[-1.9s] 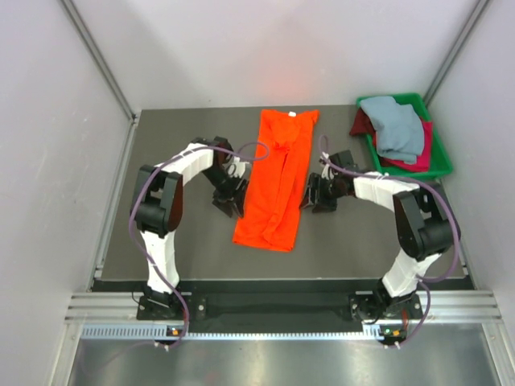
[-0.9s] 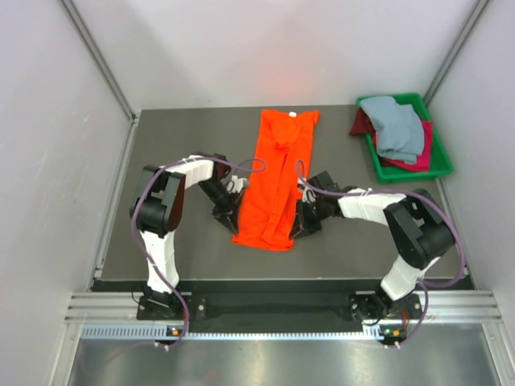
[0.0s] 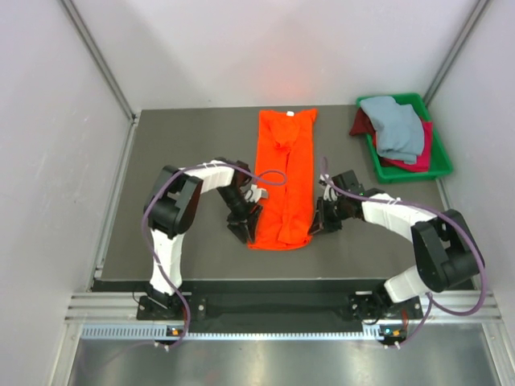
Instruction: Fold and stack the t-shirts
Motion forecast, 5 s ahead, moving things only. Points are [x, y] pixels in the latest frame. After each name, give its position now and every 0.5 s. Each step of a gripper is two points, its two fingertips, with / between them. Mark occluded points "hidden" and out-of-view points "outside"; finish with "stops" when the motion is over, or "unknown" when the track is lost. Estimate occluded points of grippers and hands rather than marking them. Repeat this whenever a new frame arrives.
orange t-shirt: [284, 180] [285, 179] [287, 174] [287, 171] [287, 166] [286, 161] stops
robot's left gripper: [247, 243]/[254, 243] [255, 242]/[255, 242] [262, 226]/[262, 226] [263, 222]/[263, 222] [262, 196]/[262, 196] [260, 175]/[260, 175] [254, 167]/[262, 169] [255, 149]/[264, 152] [262, 191]/[262, 191] [267, 190]/[267, 190] [266, 191]/[266, 191]
robot's right gripper: [310, 232]/[311, 232] [314, 227]/[314, 227] [314, 212]/[314, 212] [314, 201]/[315, 201] [321, 191]/[321, 191] [312, 164]/[313, 164] [302, 159]/[311, 160] [297, 150]/[306, 150] [281, 176]/[287, 176] [281, 184]/[288, 183] [278, 164]/[284, 164]

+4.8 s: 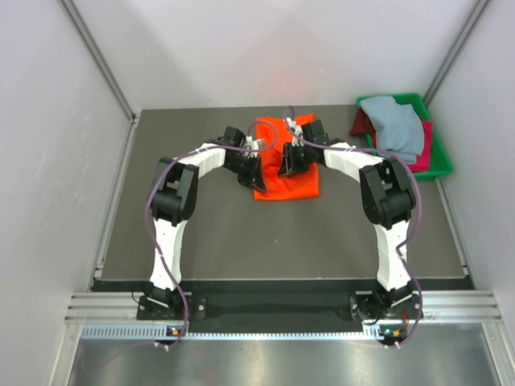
robot's left gripper: [266, 191]/[266, 191] [266, 191]/[266, 191] [266, 189]/[267, 188] [265, 188]/[266, 188] [264, 190]/[265, 190] [262, 194]/[263, 194] [254, 180]/[266, 180] [246, 185]/[256, 183] [247, 193]/[256, 190] [252, 193]/[260, 189] [254, 193]/[260, 190]
robot's right gripper: [279, 175]/[285, 175] [280, 145]/[285, 145] [281, 138]/[286, 137] [278, 159]/[283, 158] [277, 171]/[283, 171] [283, 149]/[289, 149] [284, 141]/[297, 138] [311, 156]/[324, 156] [319, 181]/[330, 185] [312, 189]/[321, 193] [306, 189]/[313, 191]

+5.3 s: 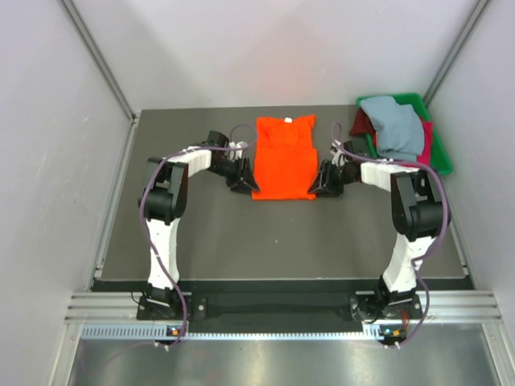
orange t-shirt: [286, 158] [286, 158] [286, 158] [286, 158] [285, 159] [284, 163] [284, 174] [285, 179] [283, 171] [282, 166] [281, 166]
robot's left gripper: [254, 193]/[260, 191] [251, 199]/[258, 196] [251, 200]/[258, 197] [258, 199]/[259, 199] [257, 200]/[257, 200] [254, 194]/[254, 194] [255, 202]/[255, 202] [253, 197]/[253, 197] [255, 159]/[255, 159] [253, 156]/[254, 156] [244, 146]/[259, 145]
robot's right gripper: [310, 192]/[317, 195] [312, 194]/[320, 197] [316, 196]/[319, 198] [317, 197]/[318, 197] [317, 195]/[317, 195] [319, 190]/[320, 191] [324, 196]/[325, 196] [324, 192]/[324, 192] [314, 148]/[314, 148] [301, 142]/[302, 142] [303, 127]/[317, 131]

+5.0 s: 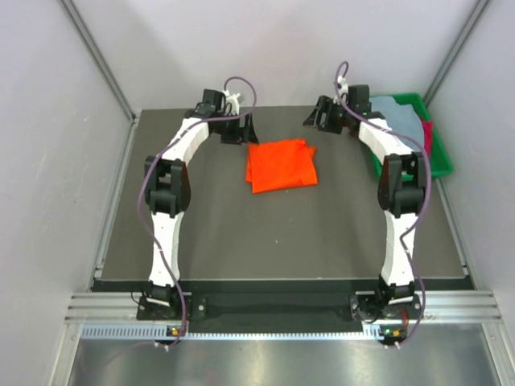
orange t-shirt: [281, 166] [281, 166] [281, 166] [287, 169] [267, 167] [201, 157] [173, 158] [158, 153] [152, 149] stops
robot's left gripper: [243, 144]/[259, 143] [229, 149]/[245, 146] [234, 159]/[247, 153] [261, 166]/[269, 161] [250, 166]/[250, 166] [182, 159]/[182, 159] [152, 157]/[152, 157] [136, 153]/[136, 153] [132, 145]/[132, 145] [125, 142]/[142, 145] [154, 122]/[173, 122]
robot's right gripper: [304, 125]/[319, 129] [306, 137]/[319, 141] [297, 150]/[309, 153] [298, 157]/[310, 160] [299, 161]/[311, 164] [306, 153]/[318, 155] [312, 159]/[324, 162] [314, 160]/[326, 163] [315, 160]/[327, 162] [315, 161]/[329, 163] [323, 148]/[348, 148]

